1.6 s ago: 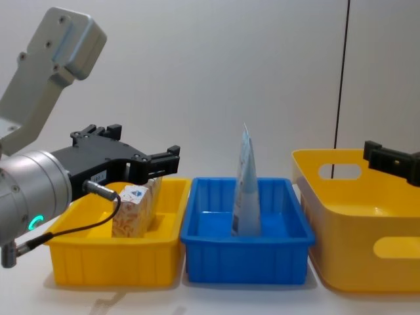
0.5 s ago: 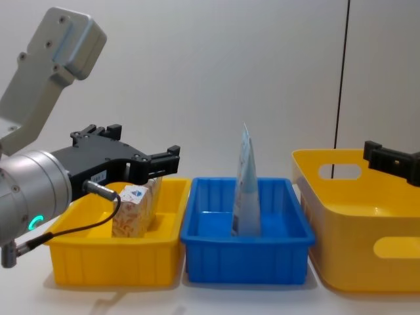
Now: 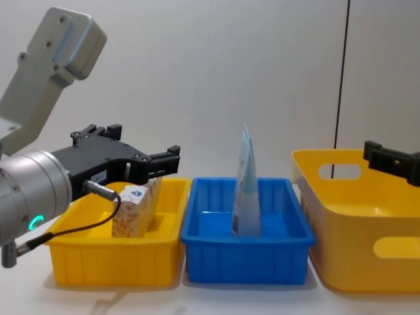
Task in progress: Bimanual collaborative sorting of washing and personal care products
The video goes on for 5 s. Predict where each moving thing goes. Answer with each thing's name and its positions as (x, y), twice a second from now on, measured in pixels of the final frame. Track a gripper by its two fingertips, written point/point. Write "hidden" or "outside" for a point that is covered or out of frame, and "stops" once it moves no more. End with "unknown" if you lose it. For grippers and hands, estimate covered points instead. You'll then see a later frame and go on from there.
red floral tissue pack: (131, 220) (131, 220) (131, 220) (131, 220) (131, 220) (131, 220) (131, 220) (132, 219) (129, 218) (127, 207) (131, 179)
left gripper: (118, 131)/(176, 152) (107, 151)/(164, 172) (96, 171)/(152, 191) (87, 190)/(142, 209) (87, 203)/(140, 221) (88, 194)/(140, 211) (97, 199)/(147, 215) (106, 198)/(151, 211) (116, 197)/(147, 205) (122, 185)/(145, 191) (126, 153)/(149, 161)

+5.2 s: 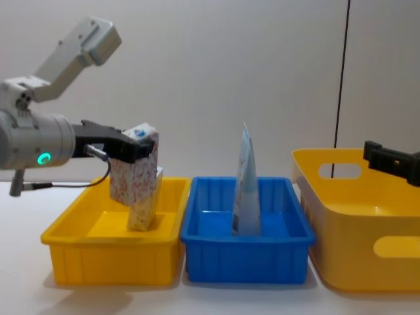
red floral tissue pack: (134, 165) (146, 140) (158, 124) (180, 113) (219, 121) (239, 135) (245, 140) (246, 142) stops
left gripper: (129, 138)/(152, 146) (136, 110)/(163, 121) (146, 90)/(174, 104) (167, 72)/(194, 91) (208, 75)/(233, 97) (230, 86)/(254, 110) (237, 91)/(261, 115) (239, 93)/(264, 117) stops
right gripper: (367, 150)/(419, 132) (367, 150)/(419, 132) (367, 150)/(419, 132) (367, 150)/(419, 132) (367, 150)/(419, 132) (365, 142)/(419, 126) (363, 125)/(414, 114) (359, 124)/(398, 110) (343, 145)/(365, 122) (320, 165)/(333, 133) (291, 176)/(305, 137)

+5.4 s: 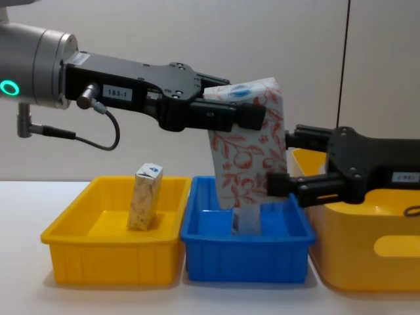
red floral tissue pack: (247, 143) (247, 143) (245, 141) (246, 139) (255, 134) (287, 130) (338, 126) (382, 117) (405, 107) (410, 110) (405, 122)
left gripper: (240, 94)/(264, 117) (240, 94)/(264, 117) (241, 92)/(264, 117) (248, 90)/(267, 121) (254, 92)/(268, 128) stops
right gripper: (268, 184)/(282, 140) (245, 183)/(260, 141) (233, 176)/(246, 149) (233, 172)/(246, 146) (243, 167)/(256, 142) (274, 164)/(288, 139) (322, 161)/(335, 135) (364, 149)/(377, 126) (390, 133)/(406, 115) (397, 131)/(418, 118) (395, 140)/(419, 131)

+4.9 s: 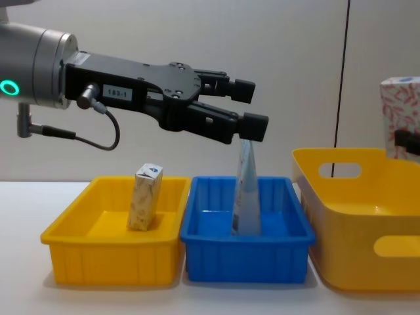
red floral tissue pack: (407, 119) (400, 134) (384, 136) (373, 131) (365, 135) (351, 184) (335, 212) stops
right gripper: (396, 138)/(419, 128) (389, 151)/(414, 145) (371, 153)/(395, 150) (358, 148)/(382, 146) (349, 152)/(373, 150) (334, 152)/(373, 148) (325, 142)/(371, 138) (324, 124)/(377, 118) (325, 125)/(383, 118) (326, 131)/(388, 122) (327, 138)/(393, 126)

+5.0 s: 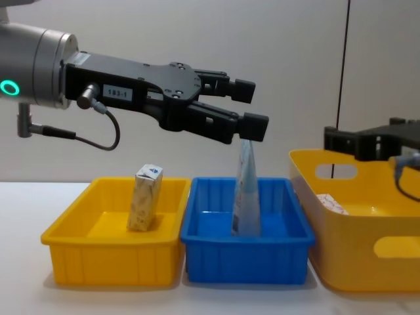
white and blue refill pouch: (247, 193) (247, 193) (247, 193) (247, 193) (247, 193) (247, 193) (247, 193) (247, 193) (248, 193) (251, 194) (257, 194)
right gripper: (327, 138)/(393, 126) (287, 154)/(353, 140) (256, 166)/(323, 151) (236, 175)/(301, 160) (225, 178)/(289, 164) (224, 176)/(285, 163) (224, 175)/(283, 162) (221, 175)/(279, 163) (224, 171)/(269, 161) (234, 166)/(262, 161) (244, 163)/(260, 159)

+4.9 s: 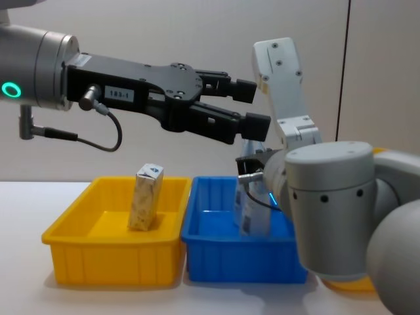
white and blue refill pouch: (255, 194) (265, 194) (261, 172) (279, 135) (302, 104) (345, 97) (396, 101) (419, 138) (419, 179) (419, 213) (419, 241)
right gripper: (243, 163)/(259, 159) (247, 163)/(264, 159) (253, 131)/(267, 128) (274, 81)/(288, 79) (301, 41)/(314, 40) (351, 36)/(365, 35) (400, 41)/(411, 41) (419, 79)/(419, 79) (415, 116)/(419, 115) (391, 111)/(419, 110) (371, 108)/(419, 106)

